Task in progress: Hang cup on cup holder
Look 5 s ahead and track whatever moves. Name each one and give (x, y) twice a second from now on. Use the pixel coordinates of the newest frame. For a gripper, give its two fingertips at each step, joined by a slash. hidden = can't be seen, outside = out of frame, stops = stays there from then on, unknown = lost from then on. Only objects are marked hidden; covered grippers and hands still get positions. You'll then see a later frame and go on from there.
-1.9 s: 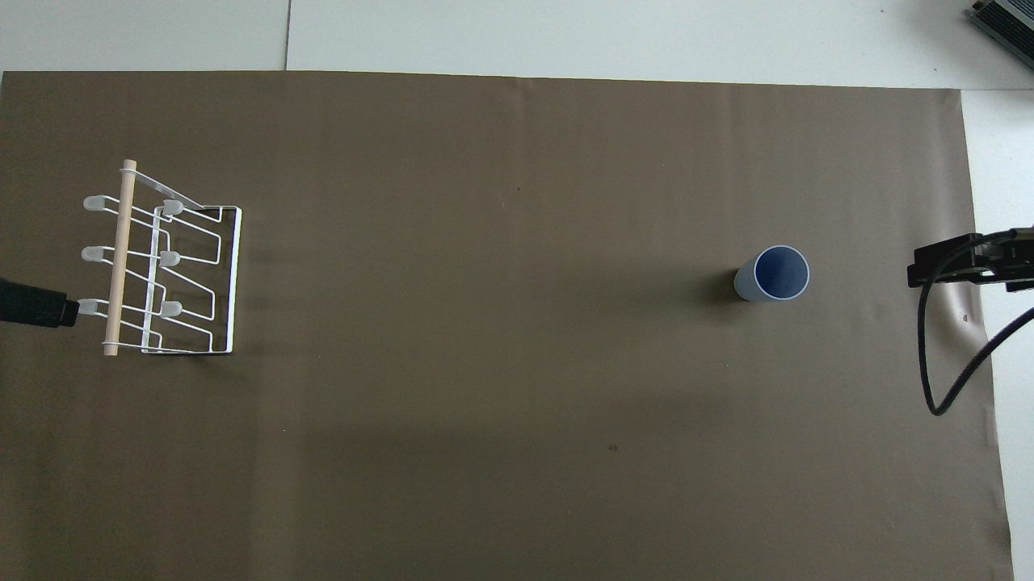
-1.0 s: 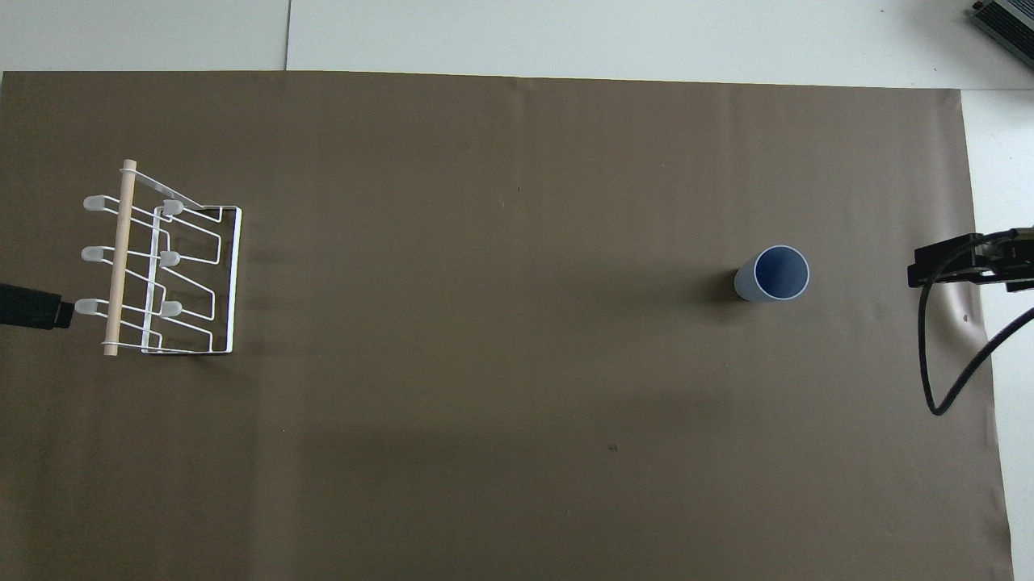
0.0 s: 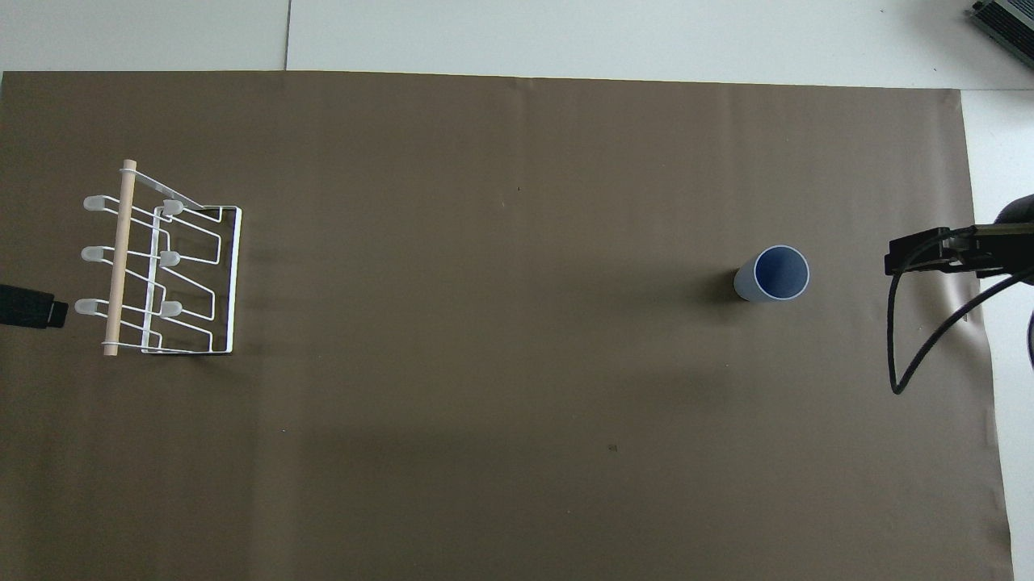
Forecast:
blue plastic cup: (772, 274) (772, 274) (772, 274) (772, 274) (772, 269) (769, 252) (745, 214) (700, 189) (659, 162) (591, 151) (518, 176)
robot's left gripper: (52, 313)/outside (52, 313)/outside (52, 313)/outside (52, 313)/outside (52, 313)/outside (52, 313)/outside (52, 313)/outside (52, 313)/outside (48, 338)/outside (23, 340)/outside (87, 308)/(9, 277)
robot's right gripper: (978, 269)/(893, 265) (889, 251)/(821, 253) (846, 256)/(787, 260) (824, 262)/(779, 267) (798, 266)/(795, 266) (795, 248)/(792, 248) (774, 210)/(771, 210) (736, 192)/(733, 192) (696, 170)/(694, 169) (627, 176)/(625, 174) (565, 198)/(564, 196)

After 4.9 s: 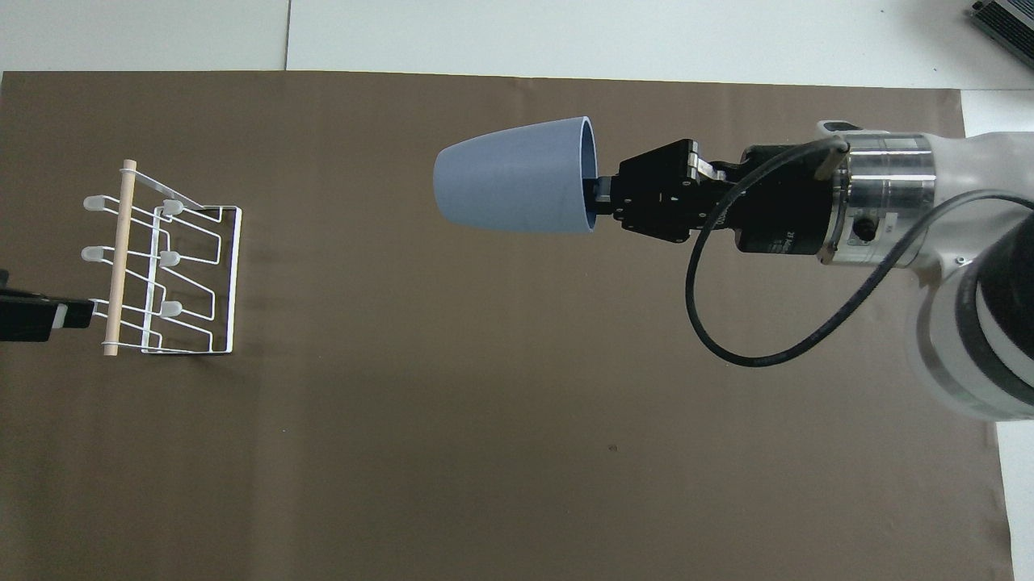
blue plastic cup: (519, 176) (509, 181) (494, 186) (476, 193) stops
robot's left gripper: (79, 311)/outside (144, 298)/(90, 237) (235, 304)/(197, 208) (278, 269)/(253, 170) (348, 252)/(319, 149) (382, 245)/(354, 144) (422, 241)/(396, 143) (461, 244)/(434, 143) (473, 238)/(446, 144) (475, 237)/(450, 151) (476, 237)/(450, 152)
robot's right gripper: (564, 196)/(564, 194) (565, 197)/(565, 195) (516, 208)/(516, 206) (511, 212)/(511, 210) (508, 212)/(508, 211) (510, 211)/(510, 209) stops

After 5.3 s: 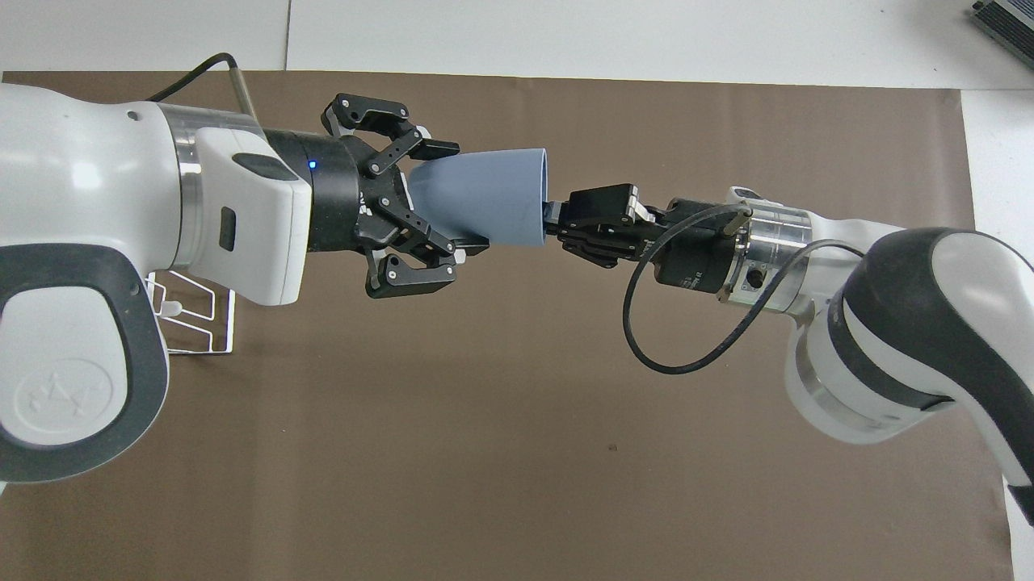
blue plastic cup: (477, 197) (492, 206) (497, 211) (483, 227) (385, 231) (307, 224) (246, 215) (102, 142) hidden hidden hidden
robot's left gripper: (495, 249)/(471, 169) (498, 252)/(474, 172) (501, 256)/(477, 177) (493, 266)/(470, 191) (405, 277)/(386, 207) (270, 250)/(252, 178) (146, 239)/(131, 163) (107, 188)/(106, 116) (103, 159)/(117, 95) (121, 170)/(144, 114) (139, 205)/(160, 150)
robot's right gripper: (519, 208)/(519, 201) (519, 209)/(519, 196) (543, 203)/(545, 180) (622, 237)/(619, 208) (698, 264)/(667, 252) (789, 262)/(730, 266) (820, 248)/(749, 258) (940, 249)/(855, 254) outside/(952, 267) outside/(951, 270) (1021, 278)/(931, 268)

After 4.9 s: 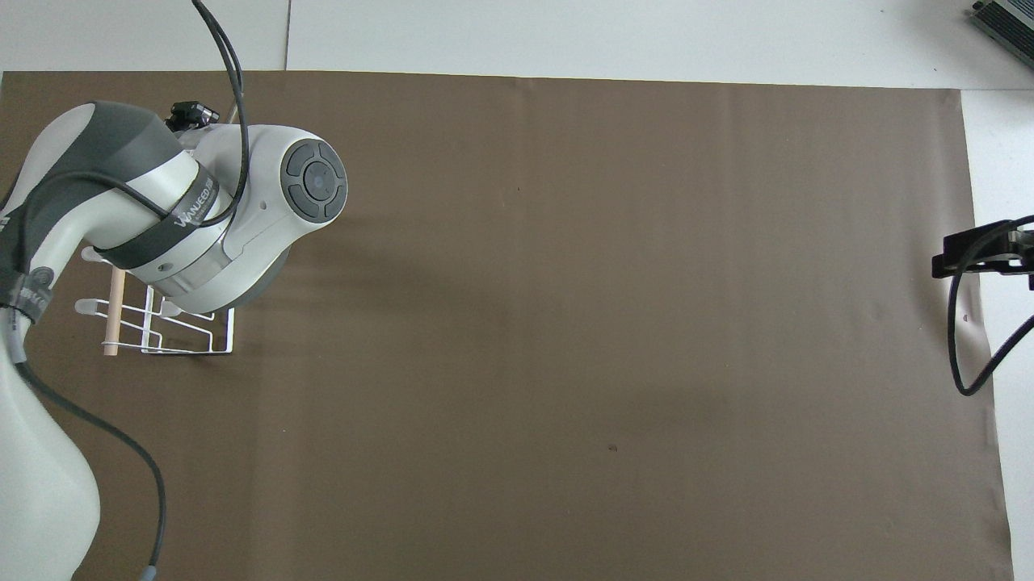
robot's left gripper: (134, 195)/(156, 140) (151, 219)/(172, 167) (155, 244)/(174, 193) (153, 252)/(176, 190) (139, 233)/(155, 165) (144, 240)/(128, 165) (124, 274)/(67, 212) (164, 280)/(78, 261) (147, 281)/(56, 274) (141, 279)/(52, 279) (85, 274)/outside
robot's right gripper: (1028, 279)/(937, 267) (1017, 279)/(926, 268) (1012, 278)/(921, 269) (1005, 278)/(914, 270) stops

